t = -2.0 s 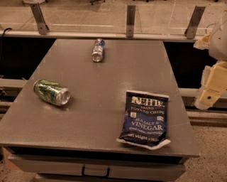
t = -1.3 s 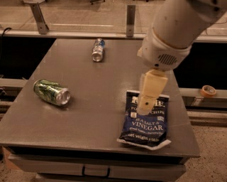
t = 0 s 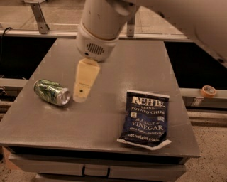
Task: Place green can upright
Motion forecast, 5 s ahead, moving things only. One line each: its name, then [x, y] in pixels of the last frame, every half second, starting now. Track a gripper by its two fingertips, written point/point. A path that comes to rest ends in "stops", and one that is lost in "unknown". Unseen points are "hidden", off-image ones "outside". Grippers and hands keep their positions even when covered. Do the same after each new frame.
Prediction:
green can: [52, 92] [52, 92] [52, 92] [52, 92] [52, 92] [52, 92] [54, 87] [52, 62] [48, 31] [45, 22] [46, 19]
robot gripper: [79, 100]/[84, 45] [51, 91]/[63, 40] [31, 92]/[49, 44] [27, 99]/[54, 58] [27, 102]/[62, 68] [36, 99]/[59, 77] [41, 92]/[59, 74] [37, 67]/[55, 51] [31, 35]/[48, 20] [29, 27]/[46, 12] [31, 23]/[46, 9]

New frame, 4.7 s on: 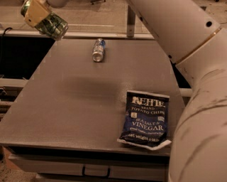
green can: [44, 20] [48, 23] [58, 32] [64, 38] [64, 40] [66, 44] [73, 50] [76, 56] [78, 60] stops
robot gripper: [29, 24]/[45, 9] [34, 26]/[49, 11] [45, 32]/[58, 19] [51, 37]/[64, 24] [51, 39]/[63, 25] [54, 44]/[64, 29] [62, 51]/[71, 36] [65, 56]/[74, 42] [68, 61]/[76, 46] [67, 62]/[75, 46] [66, 63]/[74, 47]

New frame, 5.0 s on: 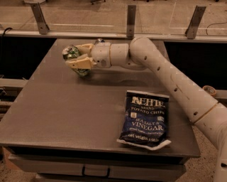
green can: [76, 61] [56, 67] [49, 70] [47, 70] [46, 70] [46, 70] [46, 70] [46, 70] [46, 70] [47, 68] [50, 66]
robot gripper: [66, 63]/[74, 47] [72, 74]/[85, 43] [70, 74]/[83, 38] [64, 69]/[76, 31] [58, 64]/[69, 25] [50, 64]/[59, 26] [38, 71]/[49, 35] [39, 76]/[48, 45] [41, 79]/[48, 52] [43, 75]/[47, 58] [46, 71]/[49, 59]

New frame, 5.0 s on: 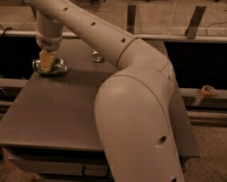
green can: [50, 66] [53, 55] [58, 45] [73, 39] [87, 33] [102, 31] [118, 36] [132, 45] [141, 52] [145, 56] [147, 60]
robot gripper: [46, 71]/[49, 59] [48, 59]/[53, 49] [52, 46]/[58, 36] [68, 40]/[74, 30] [84, 34]/[90, 23] [100, 32]/[106, 21] [116, 38]/[121, 26] [131, 46]/[136, 36] [140, 54]/[145, 43] [144, 59]/[150, 47] [147, 64]/[154, 52]

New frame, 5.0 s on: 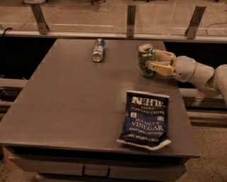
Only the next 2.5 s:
robot gripper: [147, 64]/[154, 52] [148, 69]/[158, 52] [149, 81]/[159, 48] [155, 72]/[170, 35] [170, 49]/[194, 5] outside

